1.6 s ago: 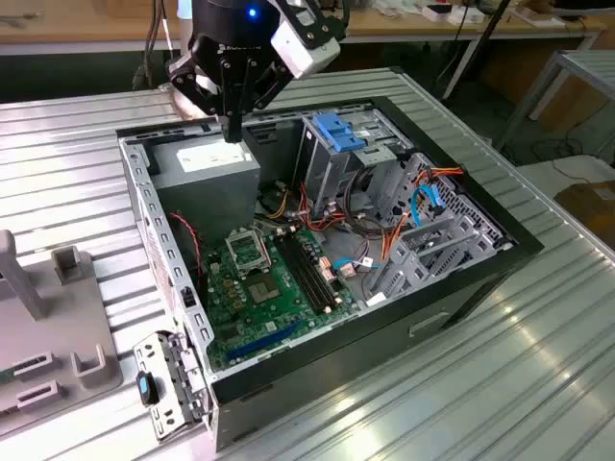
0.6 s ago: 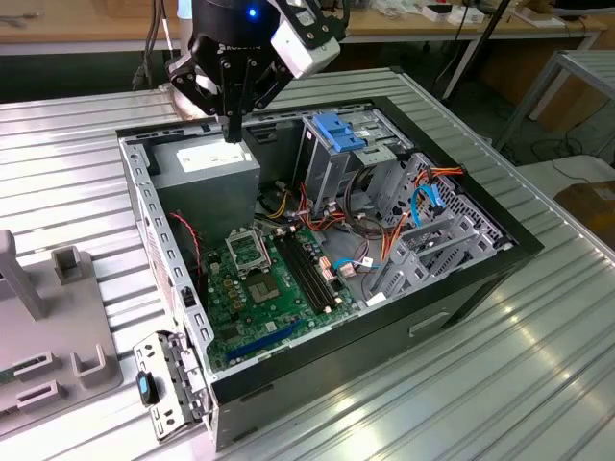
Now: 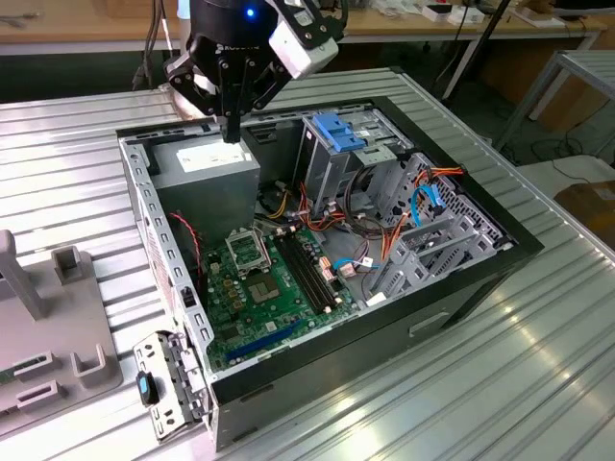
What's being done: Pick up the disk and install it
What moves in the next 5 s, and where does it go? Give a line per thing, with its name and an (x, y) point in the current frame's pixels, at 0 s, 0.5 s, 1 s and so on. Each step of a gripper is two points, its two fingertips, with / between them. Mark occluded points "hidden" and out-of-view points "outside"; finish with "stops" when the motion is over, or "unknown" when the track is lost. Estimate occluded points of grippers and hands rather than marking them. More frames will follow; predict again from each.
gripper: (233, 139)/(232, 139) (226, 140)/(226, 140) (221, 141)/(220, 141) (218, 141)/(218, 141) (215, 142)/(214, 142) (206, 143)/(205, 144) (202, 144)/(202, 144) (195, 145)/(195, 145) (188, 146)/(188, 147) (181, 148)/(180, 148) (174, 149)/(173, 149)

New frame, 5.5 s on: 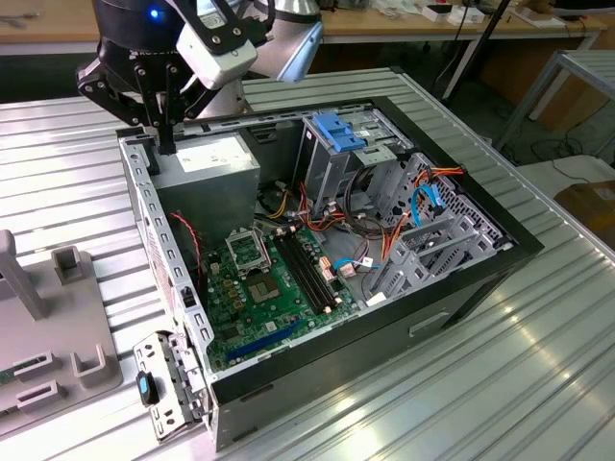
gripper: (169, 150)/(169, 150) (160, 151)/(160, 151) (152, 153)/(151, 153) (146, 154)/(145, 154) (138, 155)/(137, 155) (132, 156)/(132, 156) (125, 158)/(124, 158) (118, 159)/(117, 159) (107, 161)/(106, 161) (96, 163)/(95, 163) (83, 165)/(82, 165)

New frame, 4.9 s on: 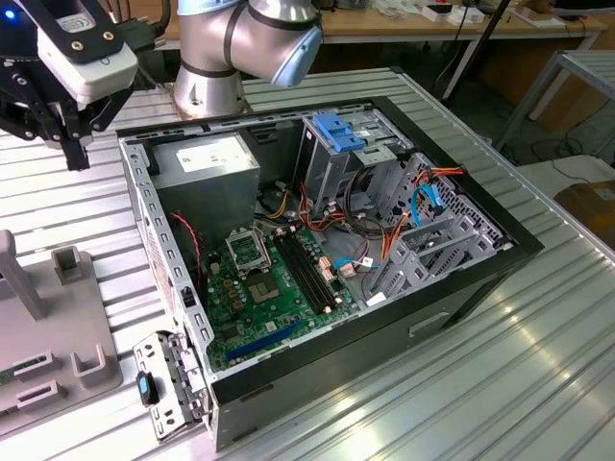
gripper: (86, 164)/(86, 165) (73, 167)/(72, 167) (57, 170)/(56, 170) (56, 169)/(55, 169) (54, 160)/(54, 161) (51, 157)/(50, 157) (38, 159)/(38, 159) (18, 162)/(17, 162) (2, 165)/(1, 165) outside outside

